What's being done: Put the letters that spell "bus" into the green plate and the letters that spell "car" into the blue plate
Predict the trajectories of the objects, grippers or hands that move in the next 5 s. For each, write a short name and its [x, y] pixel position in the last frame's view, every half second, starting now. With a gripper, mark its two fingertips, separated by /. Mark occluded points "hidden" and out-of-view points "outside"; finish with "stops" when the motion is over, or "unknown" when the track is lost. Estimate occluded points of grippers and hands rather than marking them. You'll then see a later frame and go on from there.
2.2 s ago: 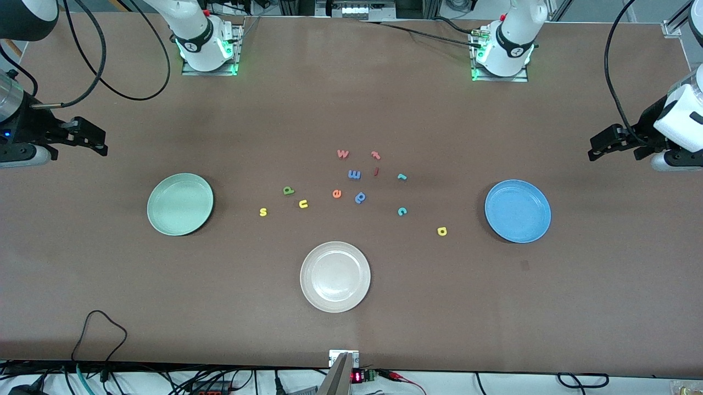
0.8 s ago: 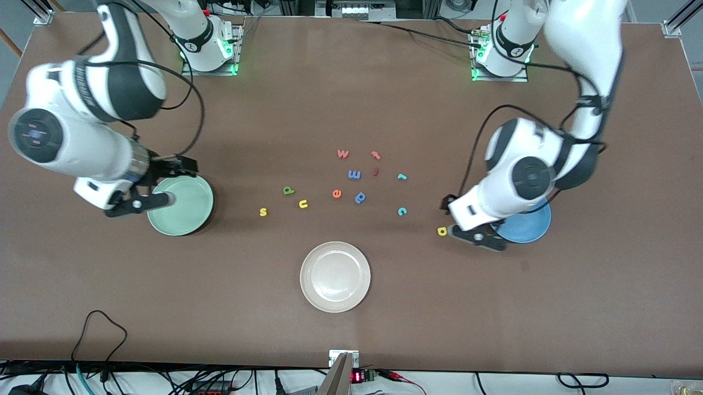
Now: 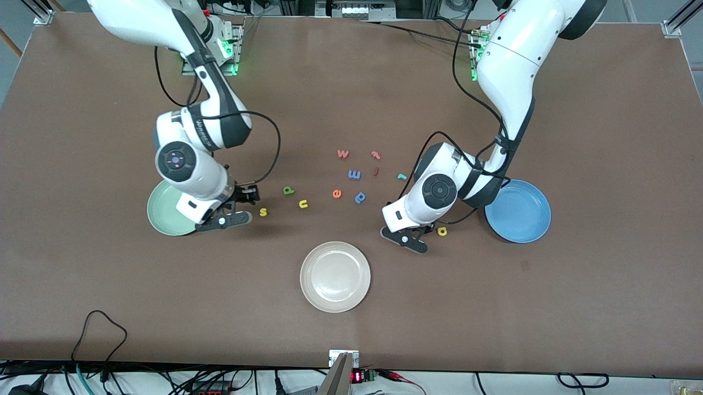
robot's left gripper: [392, 218]/[413, 227] [396, 210]/[413, 218] [398, 207]/[412, 214] [397, 206]/[411, 213] [396, 206]/[408, 211] [398, 208]/[409, 214] [399, 209]/[407, 213] [410, 212]/[418, 216] [505, 218]/[514, 219] [500, 211]/[510, 212] [486, 220]/[508, 224]
robot's right gripper: [231, 207]/[253, 202] [250, 211]/[268, 208] [253, 214]/[269, 212] [255, 216]/[270, 214] [256, 216]/[271, 214] [256, 216]/[271, 214] [260, 214]/[268, 213] [259, 215]/[265, 214] [216, 212]/[224, 211] [177, 209]/[184, 207] [171, 209]/[196, 204]

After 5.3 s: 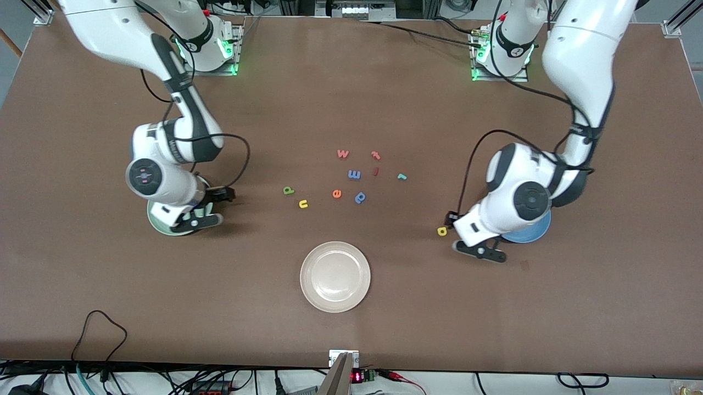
yellow letter a: [442, 230] hidden hidden hidden hidden hidden hidden hidden hidden hidden [518, 212]
robot's left gripper: [451, 226]/[472, 231] [436, 230]/[455, 235] [435, 229]/[452, 233] [434, 228]/[450, 232] [439, 230]/[447, 232] [475, 231]/[484, 232] [515, 215]/[524, 215] [512, 210]/[525, 210] [483, 202]/[508, 204] [419, 175]/[442, 182] [396, 173]/[417, 179]
robot's right gripper: [201, 205]/[228, 200] [246, 192]/[269, 188] [269, 184]/[285, 181] [277, 186]/[293, 184] [285, 190]/[301, 188] [284, 193]/[299, 192] stops

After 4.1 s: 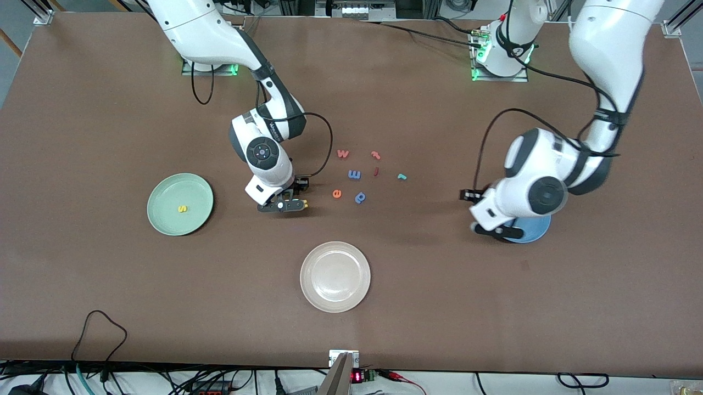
robot's left gripper: [466, 197]/[490, 199] [405, 169]/[427, 175] [397, 175]/[418, 181] [396, 176]/[413, 181] [396, 174]/[413, 179] [398, 175]/[411, 179] [402, 178]/[410, 180] [445, 192]/[454, 193] [501, 204]/[510, 205] [512, 204]/[520, 205] [514, 203]/[523, 203]
robot's right gripper: [282, 193]/[297, 192] [285, 192]/[295, 191] [281, 195]/[292, 194] [214, 207]/[225, 206] [179, 205]/[192, 203] [194, 207]/[214, 203] [249, 202]/[264, 198] [283, 205]/[297, 201] [289, 209]/[302, 205] [297, 204]/[310, 201] [298, 206]/[311, 203]

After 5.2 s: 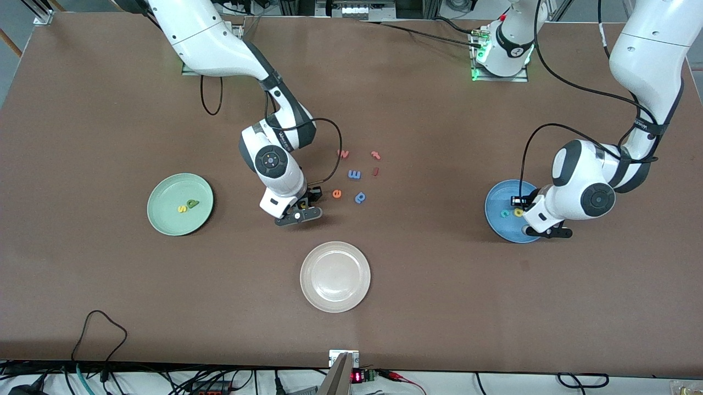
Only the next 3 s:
robot's left gripper: [516, 201]/[525, 202] [515, 205]/[537, 206] [542, 223]/[578, 224] [576, 231]/[616, 229] [606, 197]/[651, 193] [599, 178]/[642, 173] [599, 171]/[643, 169]
robot's right gripper: [300, 206]/[309, 204] [297, 210]/[305, 208] [228, 213]/[237, 211] [179, 199]/[187, 197] [161, 200]/[182, 195] [113, 199]/[148, 187] [69, 179]/[112, 167]

